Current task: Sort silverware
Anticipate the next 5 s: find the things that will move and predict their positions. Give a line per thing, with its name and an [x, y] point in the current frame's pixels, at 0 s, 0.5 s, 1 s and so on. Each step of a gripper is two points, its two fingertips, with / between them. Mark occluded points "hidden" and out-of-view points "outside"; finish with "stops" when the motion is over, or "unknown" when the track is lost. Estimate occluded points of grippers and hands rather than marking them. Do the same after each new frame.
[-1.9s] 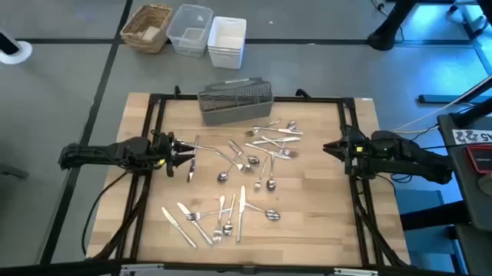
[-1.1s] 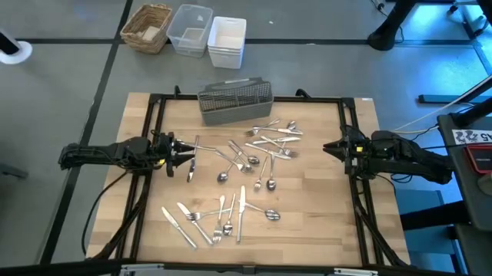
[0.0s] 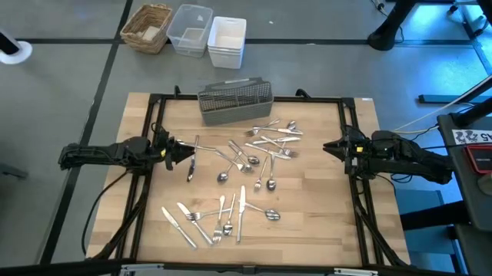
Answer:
silver spoon: [194, 146] [194, 146] [194, 146] [194, 146] [194, 146] [194, 146] [194, 146] [194, 146] [193, 150] [194, 148] [202, 122]
robot's left gripper: [195, 148]/[195, 152] [192, 136]/[192, 137] [193, 129]/[195, 136] [191, 136]/[193, 144] [183, 145]/[190, 145] [187, 151]/[193, 146] [190, 148]/[194, 142] [188, 149]/[192, 143] [190, 147]/[190, 146] [193, 145]/[193, 145] [211, 129]/[211, 129]
robot's right gripper: [322, 149]/[323, 146] [325, 133]/[326, 130] [326, 129]/[327, 126] [323, 130]/[324, 127] [322, 130]/[323, 127] [322, 130]/[323, 127] [322, 131]/[323, 129] [322, 131]/[323, 128] [322, 131]/[323, 128] [322, 131]/[323, 128] [323, 127]/[325, 125]

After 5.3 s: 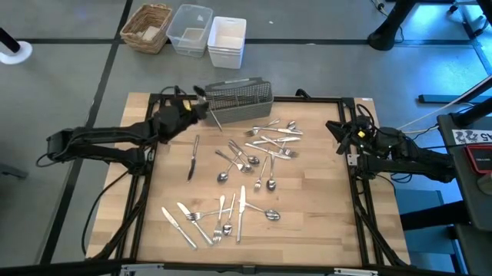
silver spoon: [208, 107] [197, 91] [201, 91] [207, 94] [212, 98] [213, 102] stops
robot's left gripper: [208, 101]/[208, 101] [196, 86]/[196, 86] [204, 85]/[204, 85] [210, 92]/[211, 92] [209, 93]/[211, 94] [206, 93]/[211, 94] [211, 96]/[215, 98] [220, 114]/[223, 118] [220, 129]/[223, 132] [220, 133]/[223, 137] [219, 135]/[221, 139]
robot's right gripper: [325, 124]/[327, 122] [325, 124]/[327, 122] [325, 124]/[327, 122] [325, 124]/[327, 122] [325, 124]/[327, 122] [325, 124]/[327, 122] [324, 125]/[326, 123] [301, 149]/[301, 146] [282, 160]/[283, 157] [276, 169]/[279, 168] [274, 168]/[277, 167]

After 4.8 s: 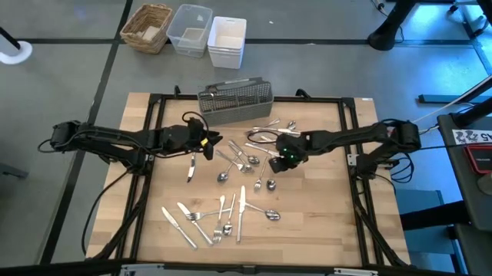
silver spoon: [271, 175] [271, 175] [271, 175] [271, 175] [271, 175] [270, 174] [270, 174] [269, 174] [268, 173] [260, 167] [250, 159]
robot's left gripper: [220, 134]/[223, 137] [218, 136]/[221, 139] [218, 136]/[221, 139] [217, 137]/[220, 140] [217, 137]/[220, 140] [217, 137]/[220, 140] [217, 137]/[220, 140] [217, 137]/[220, 140] [217, 137]/[220, 140] [217, 138]/[220, 139] [204, 138]/[207, 138]
robot's right gripper: [276, 169]/[278, 168] [273, 168]/[276, 167] [269, 180]/[268, 177] [269, 170]/[267, 168] [275, 172]/[272, 170] [272, 172]/[269, 171] [272, 173]/[269, 172] [272, 176]/[270, 175] [270, 176]/[270, 176] [266, 187]/[266, 186] [241, 166]/[241, 166]

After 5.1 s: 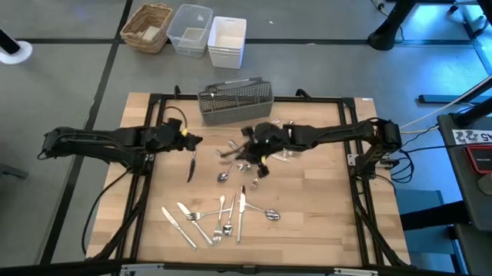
silver spoon: [248, 158] [223, 114] [203, 103] [202, 101] [202, 105] [205, 105] [207, 106] stops
robot's left gripper: [199, 138]/[202, 138] [190, 131]/[193, 131] [190, 131]/[193, 131] [190, 131]/[193, 131] [190, 131]/[193, 131] [190, 131]/[193, 131] [194, 141]/[196, 142] [207, 174]/[208, 177] [212, 204]/[212, 209] [217, 215]/[219, 217] [217, 222]/[221, 222]
robot's right gripper: [234, 156]/[234, 156] [217, 102]/[217, 102] [197, 98]/[197, 98] [199, 99]/[199, 99] [201, 101]/[202, 100] [202, 100]/[205, 96] [201, 110]/[203, 105] [244, 137]/[244, 131] [279, 143]/[279, 138] stops

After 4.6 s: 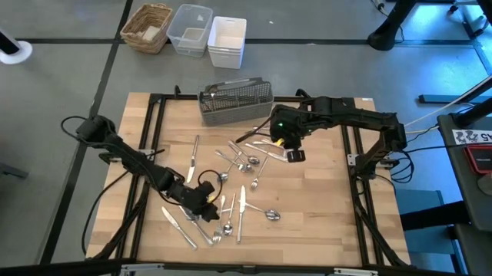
silver fork: [219, 221] [219, 221] [219, 221] [219, 221] [219, 221] [220, 220] [220, 220] [220, 220] [225, 224] [232, 206] [247, 157]
robot's left gripper: [216, 217]/[219, 219] [219, 222]/[223, 223] [218, 222]/[223, 223] [218, 218]/[222, 219] [217, 216]/[222, 216] [218, 217]/[223, 217] [219, 217]/[222, 217] [222, 218]/[223, 218] [226, 228]/[226, 228] [237, 208]/[237, 208] [255, 158]/[255, 158]
robot's right gripper: [281, 145]/[281, 139] [282, 145]/[281, 139] [282, 147]/[280, 142] [282, 147]/[280, 142] [281, 147]/[280, 142] [281, 147]/[280, 142] [281, 147]/[280, 142] [281, 147]/[280, 142] [282, 147]/[280, 142] [287, 138]/[286, 133] [298, 123]/[298, 117]

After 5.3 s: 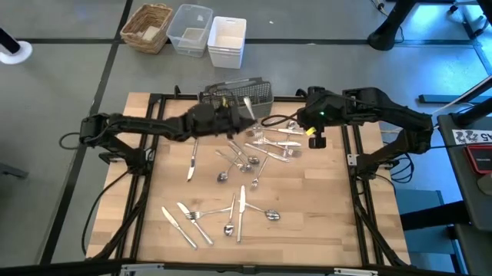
silver fork: [254, 121] [246, 98] [243, 107] [239, 117] [237, 106] [237, 103] [239, 107] stops
robot's left gripper: [256, 121]/[256, 121] [249, 99]/[249, 99] [248, 101]/[248, 101] [245, 122]/[245, 122] [240, 109]/[240, 109] [241, 106]/[241, 106] [243, 108]/[243, 108] [243, 108]/[243, 108] [244, 107]/[244, 107] [243, 108]/[243, 108] [240, 110]/[243, 108]
robot's right gripper: [299, 123]/[299, 117] [299, 124]/[299, 118] [299, 124]/[299, 118] [298, 128]/[297, 122] [289, 125]/[288, 118] [265, 128]/[264, 122] [256, 126]/[255, 120] [254, 125]/[253, 120] [250, 125]/[249, 119] [249, 118]/[249, 117] [249, 119]/[249, 119]

